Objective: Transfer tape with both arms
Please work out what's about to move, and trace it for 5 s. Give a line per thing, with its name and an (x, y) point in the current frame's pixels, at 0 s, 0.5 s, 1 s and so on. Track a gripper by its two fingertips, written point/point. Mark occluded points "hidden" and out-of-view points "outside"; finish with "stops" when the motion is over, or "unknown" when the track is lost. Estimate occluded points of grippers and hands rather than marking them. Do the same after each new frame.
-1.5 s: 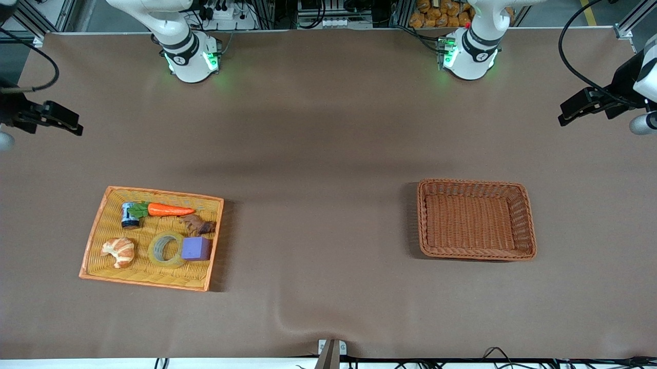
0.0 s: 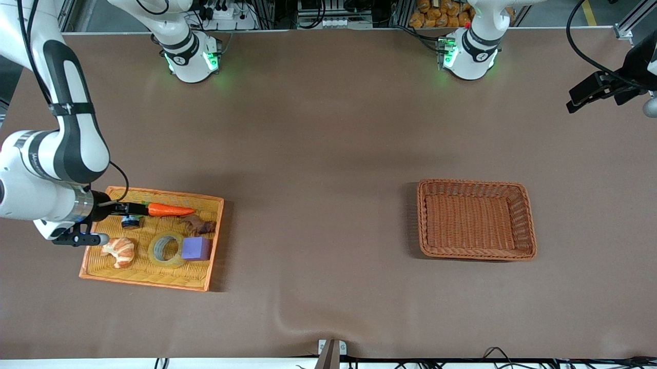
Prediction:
yellow tape roll: (167, 250) (167, 250) (167, 250) (167, 250) (167, 250) (166, 249) (174, 246) (182, 243) (220, 237) (266, 227) (293, 227)
robot's left gripper: (571, 110)/(614, 102) (566, 120)/(608, 112) (565, 136)/(605, 128) (566, 137)/(606, 129) (566, 136)/(607, 128) (564, 136)/(605, 128) stops
robot's right gripper: (118, 211)/(146, 212) (125, 226)/(152, 227) (136, 239)/(162, 239) (138, 245)/(163, 246) (147, 248)/(156, 248) (148, 249)/(153, 249) (137, 248)/(143, 248) (155, 241)/(161, 241) (199, 229)/(205, 232) (252, 214)/(258, 218) (279, 213)/(284, 217)

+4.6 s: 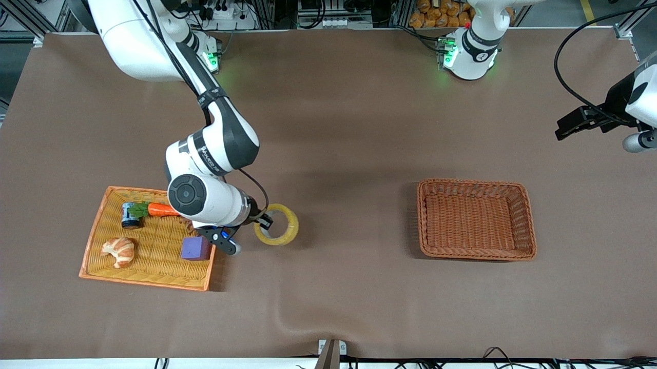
yellow tape roll: (276, 224) (297, 227) (310, 223) (324, 218) (332, 217) stops
robot's left gripper: (559, 137)/(600, 129) (561, 137)/(601, 129) (561, 136)/(601, 128) (560, 136)/(600, 128) (551, 142)/(591, 136) (545, 149)/(584, 143) (504, 178)/(541, 174) (404, 204)/(438, 204) (337, 220)/(367, 217) (331, 222)/(359, 221) (332, 218)/(357, 218)
robot's right gripper: (260, 213)/(265, 217) (281, 213)/(286, 218) (301, 207)/(305, 211) (309, 206)/(314, 210) (319, 204)/(325, 209) (310, 202)/(328, 220) (273, 216)/(293, 235) (205, 214)/(232, 225) (156, 188)/(187, 188) (154, 181)/(185, 176) (148, 172)/(180, 162)

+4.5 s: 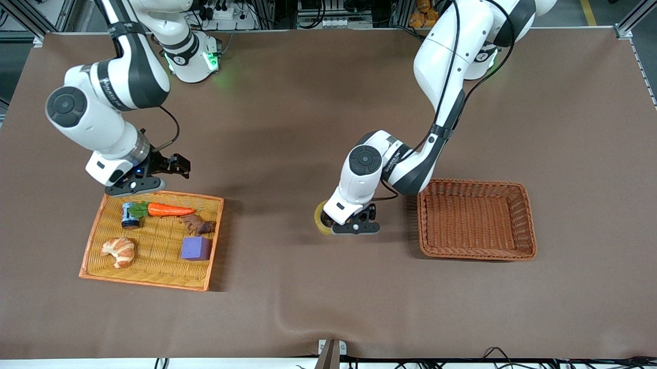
yellow tape roll: (332, 217) (332, 218) (334, 222) (399, 222) (467, 221) (489, 219) (486, 216) (482, 213) stops
robot's left gripper: (331, 222)/(359, 221) (333, 218)/(356, 218) (345, 222)/(351, 222) (456, 242)/(464, 240) (508, 217)/(515, 215) (495, 212)/(501, 210) (522, 208)/(549, 200) (574, 152)/(612, 142) (569, 141)/(610, 132) (574, 133)/(616, 127) (566, 129)/(610, 126)
robot's right gripper: (154, 181)/(186, 176) (146, 171)/(179, 160) (117, 158)/(153, 148) (65, 142)/(106, 136) (41, 133)/(84, 131) (34, 133)/(76, 132) (28, 130)/(69, 131) (28, 130)/(68, 132) (31, 131)/(72, 132) stops

